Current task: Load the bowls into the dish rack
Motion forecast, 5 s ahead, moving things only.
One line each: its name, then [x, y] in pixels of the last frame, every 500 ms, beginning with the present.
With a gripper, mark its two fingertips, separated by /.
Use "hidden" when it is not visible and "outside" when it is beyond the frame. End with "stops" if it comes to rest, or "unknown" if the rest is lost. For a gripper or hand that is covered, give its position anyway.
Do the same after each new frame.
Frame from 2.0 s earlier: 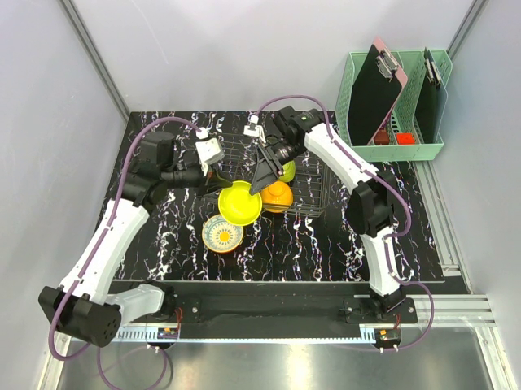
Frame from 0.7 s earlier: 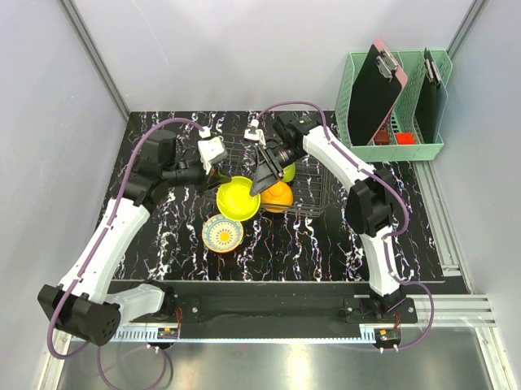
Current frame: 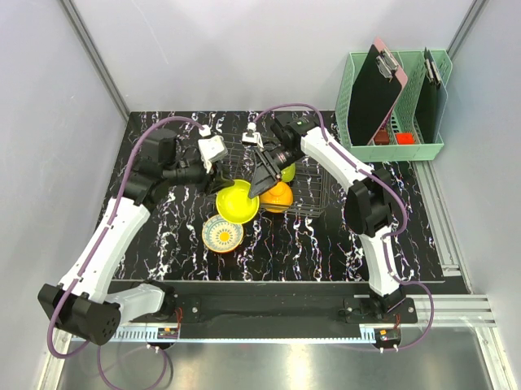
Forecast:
round yellow-green bowl: [238, 202] [241, 204] [257, 181] [284, 165] [311, 163] [313, 166] [310, 171] hidden [307, 188] stops
robot's left gripper: [231, 172]/[235, 182] [211, 146]/[229, 168] [201, 154]/[221, 173] [197, 163]/[217, 182] [195, 174]/[214, 193] [192, 182]/[210, 200] [189, 184]/[208, 202] [188, 184]/[207, 201] [187, 184]/[206, 201] [188, 184]/[207, 201] [185, 181]/[205, 196]
robot's right gripper: [249, 197]/[249, 199] [249, 200]/[254, 200] [261, 181]/[268, 179] [282, 165]/[295, 159] [303, 167]/[317, 157] [309, 169]/[320, 156] [307, 179]/[316, 165] [306, 185]/[312, 170] [304, 200]/[311, 175] [299, 201]/[306, 176] [297, 181]/[309, 159]

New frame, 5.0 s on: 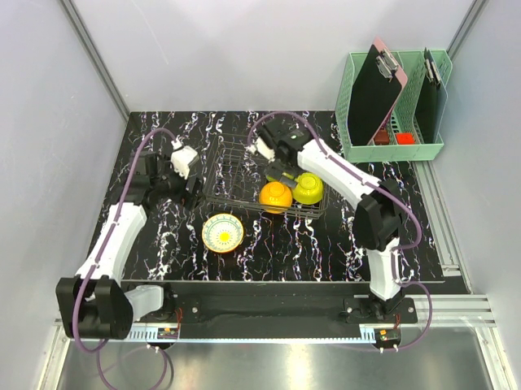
round yellow-green bowl: [308, 188] [308, 188] [314, 188] [318, 187] stops
white patterned bowl with yellow centre: [222, 233] [222, 233] [222, 233] [222, 233] [222, 233] [221, 233] [221, 236] [220, 240] [220, 233] [220, 228] [224, 222]
wire dish rack: [268, 175] [269, 175] [277, 176] [280, 177] stops
orange-yellow bowl: [276, 197] [276, 197] [283, 198] [288, 199] stops
squarish green bowl: [280, 168] [281, 168] [286, 170] [289, 171] stops
robot's left gripper: [185, 181]/[205, 196] [190, 179]/[209, 192] [205, 188]/[218, 203] [210, 193]/[221, 210] [198, 208]/[210, 225] [205, 225]/[207, 228] [206, 225]/[210, 230] [211, 228]/[212, 230] [214, 225]/[214, 225] [212, 212]/[212, 212] [214, 203]/[214, 203]
robot's right gripper: [297, 181]/[309, 159] [309, 175]/[322, 155] [310, 171]/[324, 151] [310, 171]/[324, 151] [310, 171]/[324, 151] [310, 171]/[326, 149] [310, 171]/[326, 148] [310, 171]/[326, 149] [309, 171]/[326, 149] [309, 171]/[326, 149] [283, 178]/[300, 159]

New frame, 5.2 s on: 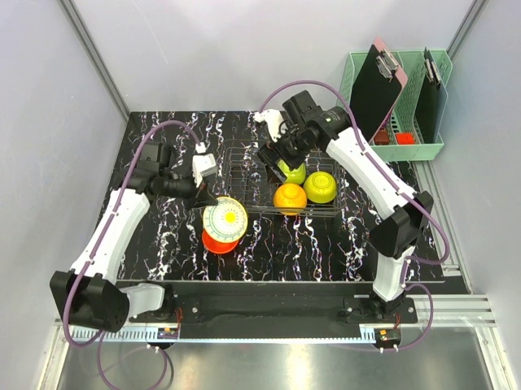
white patterned bowl with yellow centre: [225, 219] [240, 218] [241, 211] [240, 203] [242, 200] [243, 200] [244, 207] [242, 208] [241, 204] [242, 199] [242, 199]
robot's left gripper: [218, 202]/[218, 202] [236, 199]/[236, 199] [237, 192]/[237, 192] [235, 184]/[235, 184] [234, 178]/[234, 178] [235, 176]/[235, 176] [240, 191]/[240, 191] [237, 187]/[237, 187] [236, 183]/[236, 183] stops
robot's right gripper: [269, 182]/[285, 164] [251, 199]/[260, 191] [253, 207]/[257, 203] [251, 209]/[255, 208] [252, 200]/[254, 199] [250, 196]/[254, 191] [248, 192]/[251, 185] [251, 196]/[252, 189] stops

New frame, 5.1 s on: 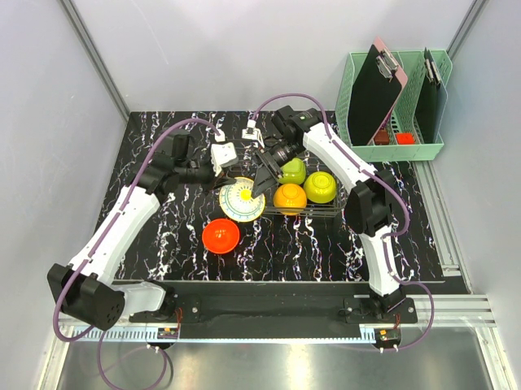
white patterned bowl with yellow centre: [242, 199] [242, 200] [246, 203] [258, 185] [278, 157] [287, 146] [274, 149] [258, 151] [250, 160] hidden hidden
robot's left gripper: [236, 180]/[236, 180] [235, 172]/[238, 183] [219, 153]/[231, 175] [198, 171]/[214, 191] [199, 194]/[214, 213] [200, 206]/[213, 225] [200, 209]/[213, 228] stops
robot's right gripper: [252, 197]/[251, 192] [251, 197]/[251, 193] [253, 199]/[257, 195] [261, 183]/[270, 175] [280, 153]/[293, 141] [280, 152]/[292, 139] [266, 158]/[275, 143] [266, 147]/[266, 147] [267, 150]/[267, 150] [267, 164]/[272, 149] [256, 186]/[256, 159]

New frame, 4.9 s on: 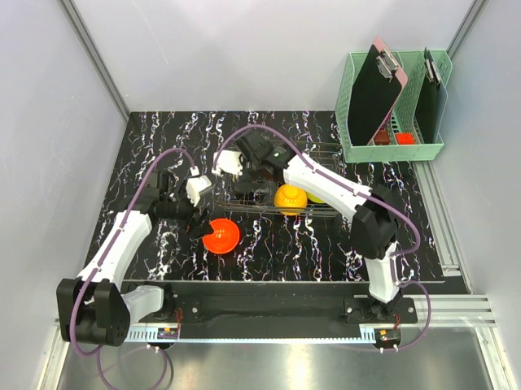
robot's left gripper: [199, 211]/[213, 230] [196, 213]/[210, 231] [182, 210]/[200, 227] [163, 206]/[184, 217] stops
robot's right gripper: [258, 183]/[259, 155] [248, 182]/[246, 154] [243, 191]/[240, 165] [239, 186]/[237, 160] [243, 180]/[241, 159] [239, 160]/[238, 155] [243, 151]/[243, 151] [253, 152]/[253, 152] [256, 161]/[257, 151] [248, 157]/[249, 141] [244, 159]/[243, 146]

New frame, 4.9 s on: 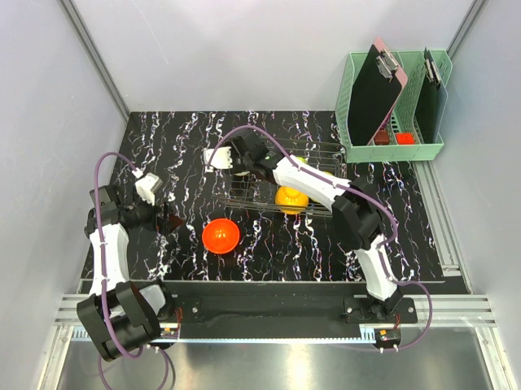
white patterned bowl with yellow centre: [243, 160] [243, 160] [243, 160] [243, 158] [244, 157] [243, 158] [243, 158] [243, 158] [249, 157] [256, 155] [260, 153]
robot's right gripper: [244, 158]/[243, 145] [242, 158]/[240, 149] [241, 156]/[241, 156] [244, 157]/[244, 156] [256, 163]/[251, 137] [245, 162]/[239, 141] [240, 145]/[240, 145] [242, 146]/[242, 146] [247, 141]/[247, 141] [260, 149]/[260, 149] [271, 138]/[271, 138]

